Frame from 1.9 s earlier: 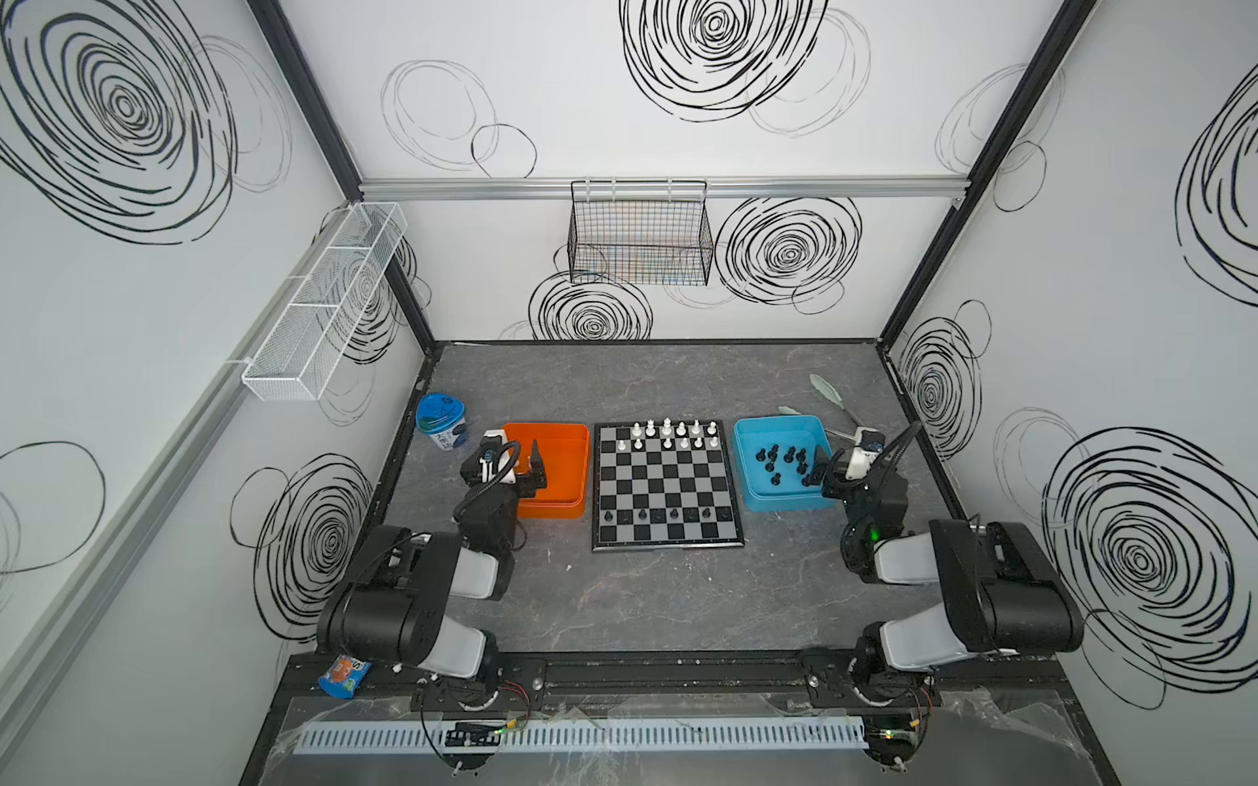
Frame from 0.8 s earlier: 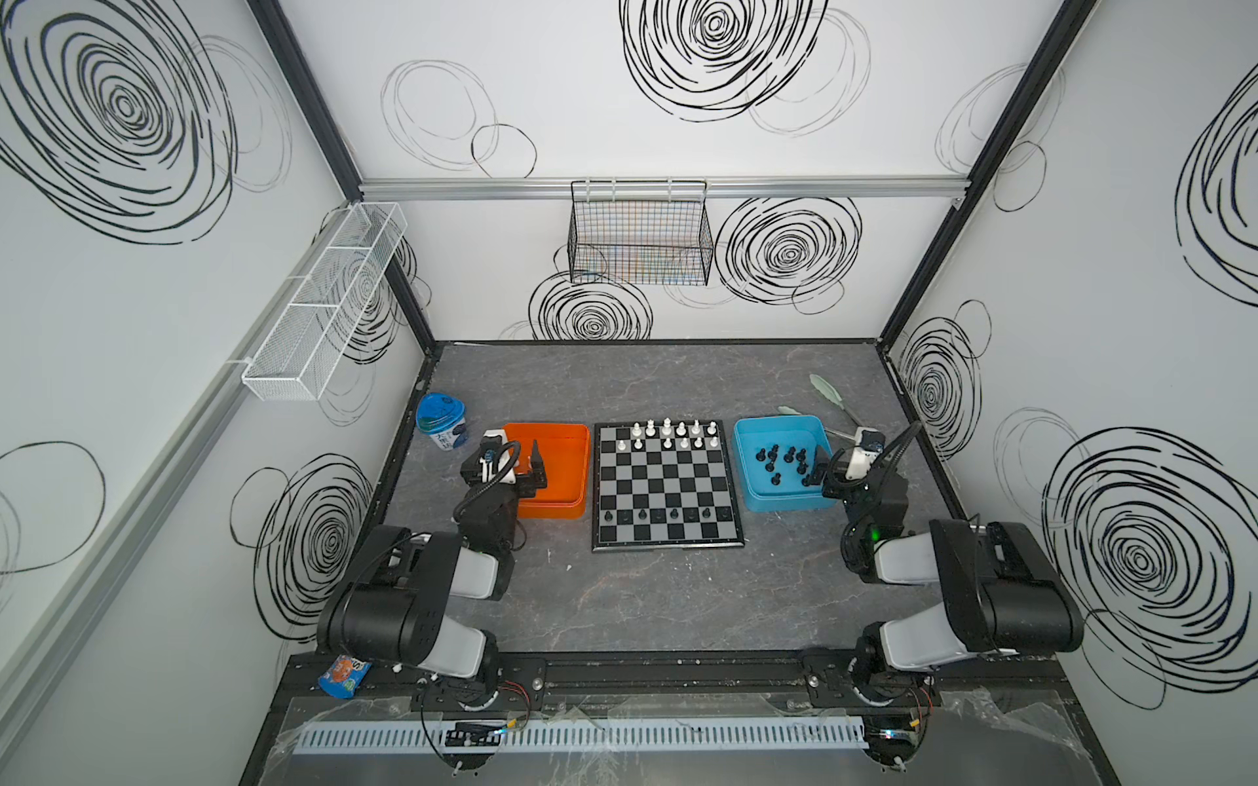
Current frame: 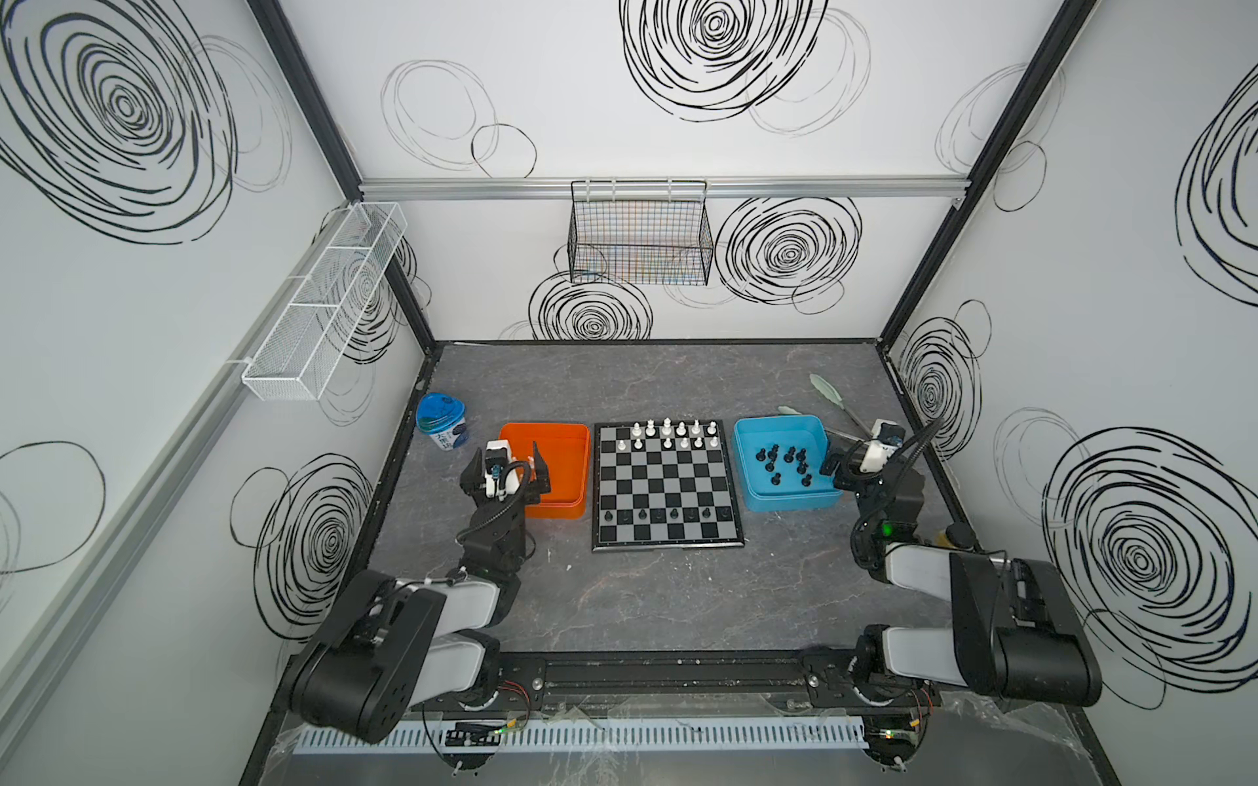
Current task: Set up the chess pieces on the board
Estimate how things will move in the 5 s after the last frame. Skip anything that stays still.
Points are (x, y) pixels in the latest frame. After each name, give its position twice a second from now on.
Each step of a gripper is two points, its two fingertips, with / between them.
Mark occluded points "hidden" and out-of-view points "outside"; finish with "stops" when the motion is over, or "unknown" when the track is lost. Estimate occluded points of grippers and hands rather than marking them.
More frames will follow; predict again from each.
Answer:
left gripper: (480, 450)/(537, 444) (440, 375)/(491, 373) (491, 375)/(523, 371) (539, 383)/(556, 377) (565, 401)/(573, 389) (574, 411)/(577, 394) stops
right gripper: (831, 444)/(879, 432) (837, 389)/(883, 383) (809, 398)/(842, 392) (788, 408)/(804, 399) (783, 425)/(791, 413) (785, 438)/(794, 430) (786, 448)/(798, 444) (785, 453)/(796, 451) stops

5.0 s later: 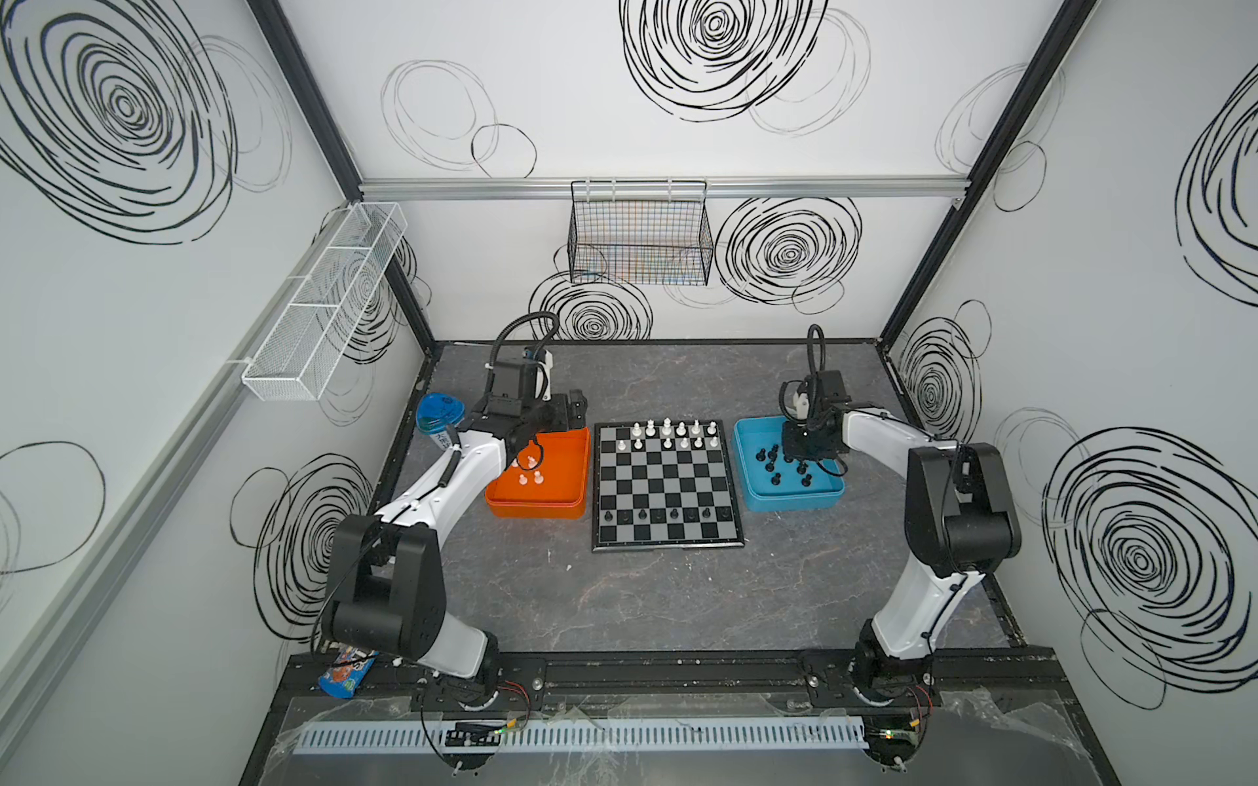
black chess piece: (790, 454) hidden hidden hidden hidden hidden hidden hidden hidden (676, 531) (676, 531)
right gripper: (786, 456)/(794, 454) (787, 454)/(795, 452) (788, 451)/(796, 449) (772, 438)/(780, 436) (734, 463)/(741, 461) (703, 509)/(710, 507) (687, 528)/(695, 526) (677, 531)/(685, 529) stops

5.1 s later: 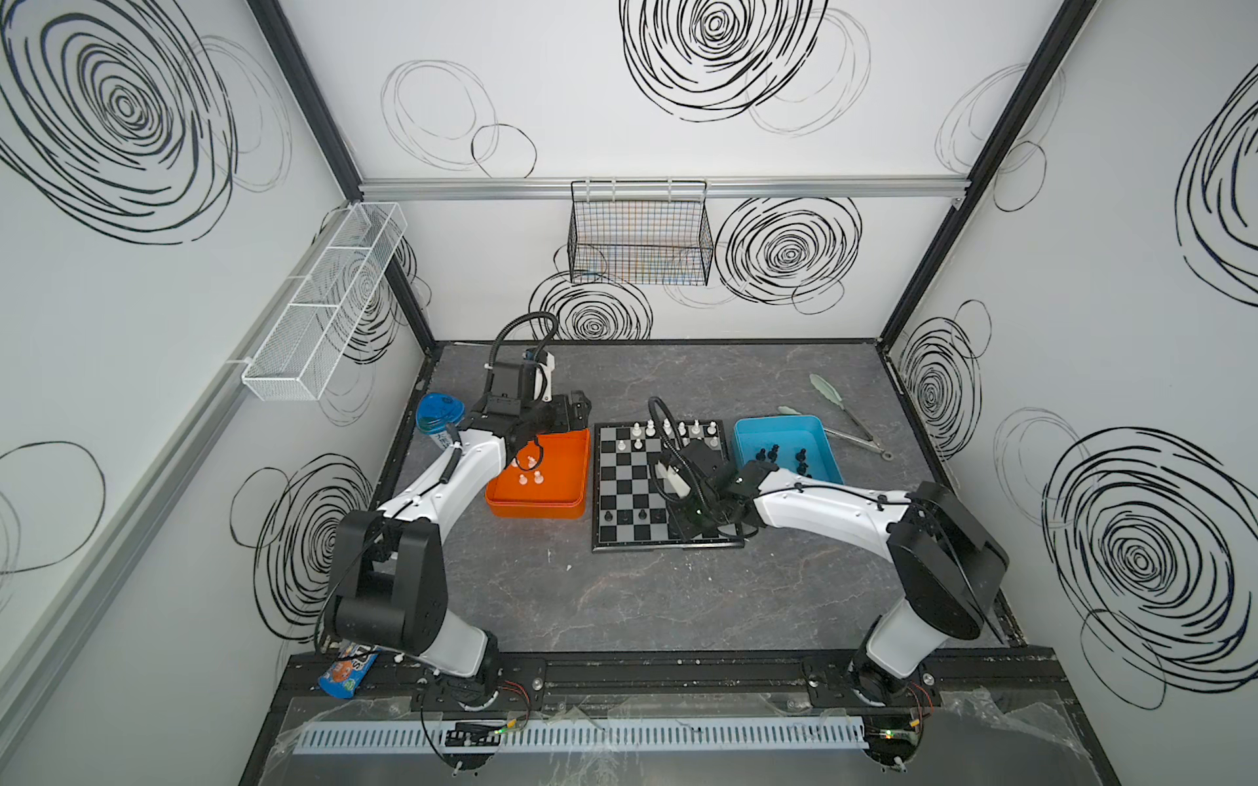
left gripper: (584, 417)/(586, 399) (584, 417)/(586, 399) (580, 415)/(582, 397) (557, 429)/(554, 408) (549, 439)/(550, 420) (541, 447)/(550, 433) (531, 456)/(549, 447) (526, 463)/(545, 458) stops
right gripper: (670, 531)/(682, 529) (666, 523)/(676, 515) (682, 468)/(686, 450) (703, 450)/(706, 430) (717, 448)/(719, 428) stops

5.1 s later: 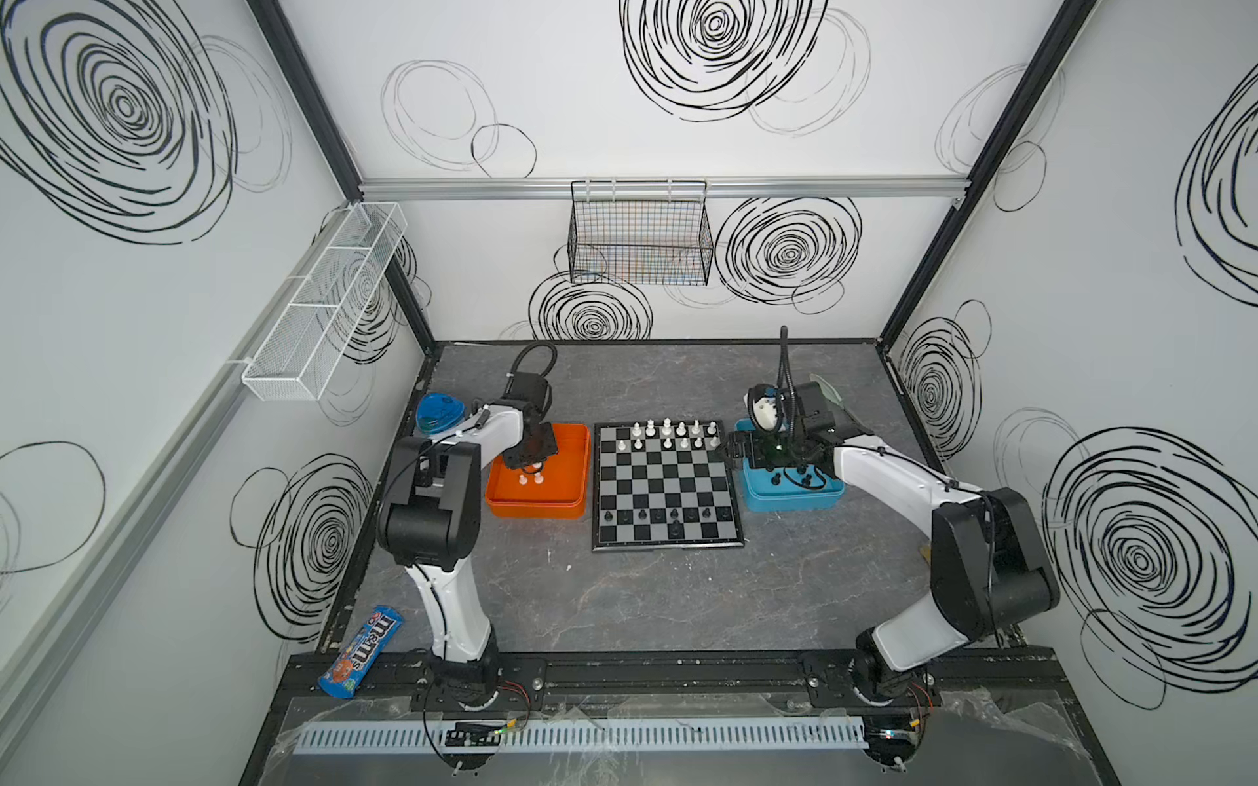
white chess piece: (531, 462) hidden hidden hidden hidden hidden hidden hidden (623, 428) stops
left gripper: (527, 462)/(537, 460) (551, 429)/(561, 429) (592, 416)/(602, 416) (608, 417)/(618, 417) (612, 420)/(622, 420) (615, 421)/(625, 421) stops

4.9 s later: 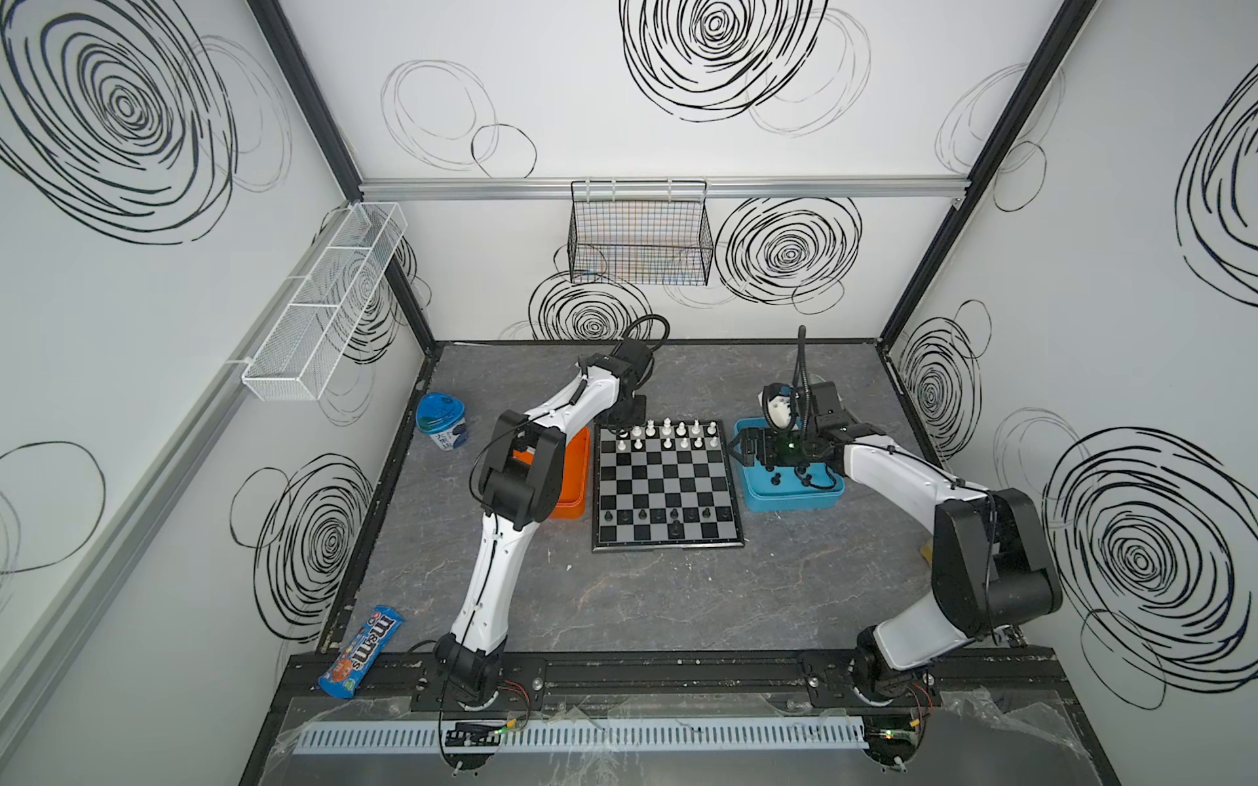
left gripper: (619, 428)/(629, 428) (619, 430)/(629, 430) (617, 430)/(631, 430) (617, 430)/(631, 430) (617, 418)/(634, 418) (594, 409)/(609, 400) (578, 403)/(587, 383) stops
right gripper: (729, 454)/(731, 434) (729, 454)/(731, 434) (729, 454)/(731, 434) (729, 454)/(731, 434) (731, 454)/(733, 434) (739, 437)/(741, 417) (752, 420)/(754, 400) (785, 435)/(790, 418) (779, 447)/(788, 439) stops

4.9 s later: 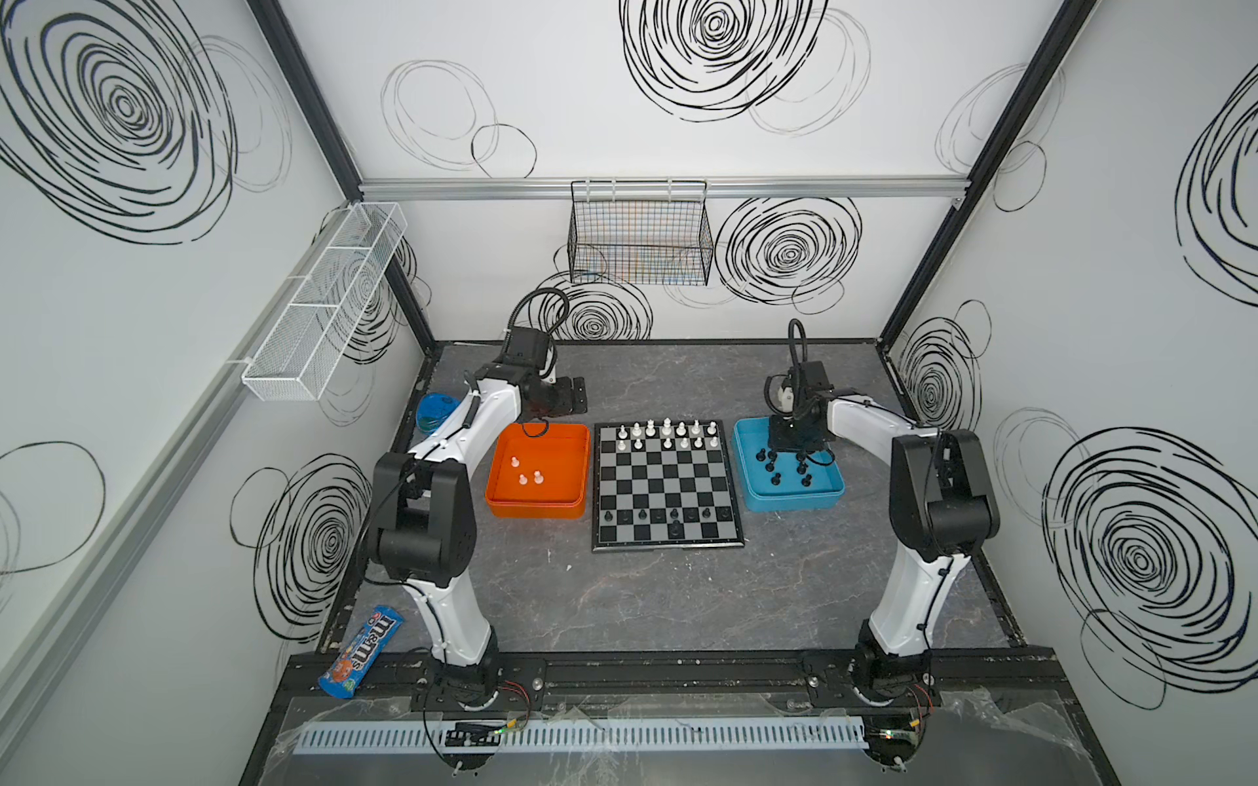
left gripper: (584, 409)/(582, 381) (584, 409)/(582, 381) (584, 409)/(582, 381) (584, 409)/(582, 381) (589, 409)/(585, 381) (581, 427)/(579, 400) (573, 447)/(574, 418) stops
right gripper: (771, 450)/(782, 446) (771, 450)/(780, 447) (771, 450)/(778, 448) (772, 447)/(780, 445) (766, 439)/(774, 437) (720, 445)/(728, 443) (673, 492)/(680, 490) (658, 520)/(666, 518) (658, 529)/(666, 527) stops

